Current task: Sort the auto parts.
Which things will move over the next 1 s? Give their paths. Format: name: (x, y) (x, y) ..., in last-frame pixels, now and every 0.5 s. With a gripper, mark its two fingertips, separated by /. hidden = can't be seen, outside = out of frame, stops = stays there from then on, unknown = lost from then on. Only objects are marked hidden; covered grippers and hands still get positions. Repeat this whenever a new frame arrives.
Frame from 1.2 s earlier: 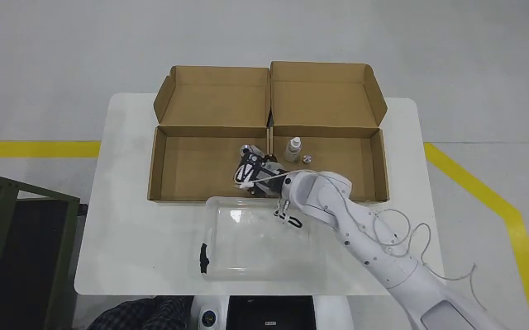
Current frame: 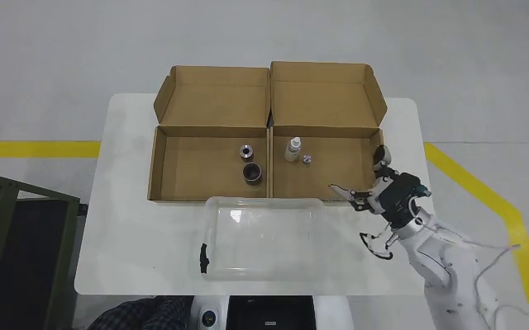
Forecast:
robot's right gripper: (328, 188)/(373, 146) (370, 196)/(420, 166) (374, 199)/(425, 170)

